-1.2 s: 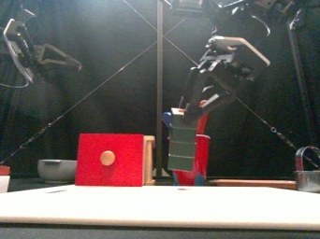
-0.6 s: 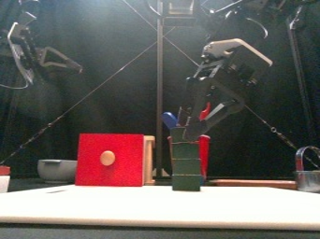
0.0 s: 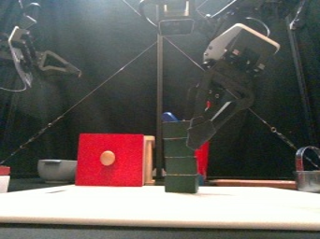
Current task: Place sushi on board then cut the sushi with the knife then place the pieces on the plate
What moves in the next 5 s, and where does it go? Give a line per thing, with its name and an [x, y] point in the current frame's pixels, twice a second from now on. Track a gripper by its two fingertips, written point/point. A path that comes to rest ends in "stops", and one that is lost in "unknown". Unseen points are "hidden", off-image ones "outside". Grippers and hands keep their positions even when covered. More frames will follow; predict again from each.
green toy sushi roll: [181, 157] [181, 158] [180, 152] [179, 146] [185, 161] [186, 169] [181, 177] [181, 177] [179, 177] [177, 177] [194, 178]
left gripper: [81, 73]/[78, 76] [79, 79]/[77, 83] [77, 84]/[74, 88] [75, 90]/[72, 94] [74, 91]/[71, 95] [74, 93]/[71, 97] [73, 95]/[71, 99] [72, 97]/[70, 101] stops
right gripper: [191, 148]/[190, 136] [174, 133]/[174, 127] [176, 132]/[175, 125] [178, 133]/[176, 122] [184, 158]/[181, 145] [193, 164]/[186, 148] [197, 160]/[191, 146] [182, 156]/[190, 155] [174, 167]/[186, 166] [172, 165]/[181, 165] [187, 166]/[193, 166]

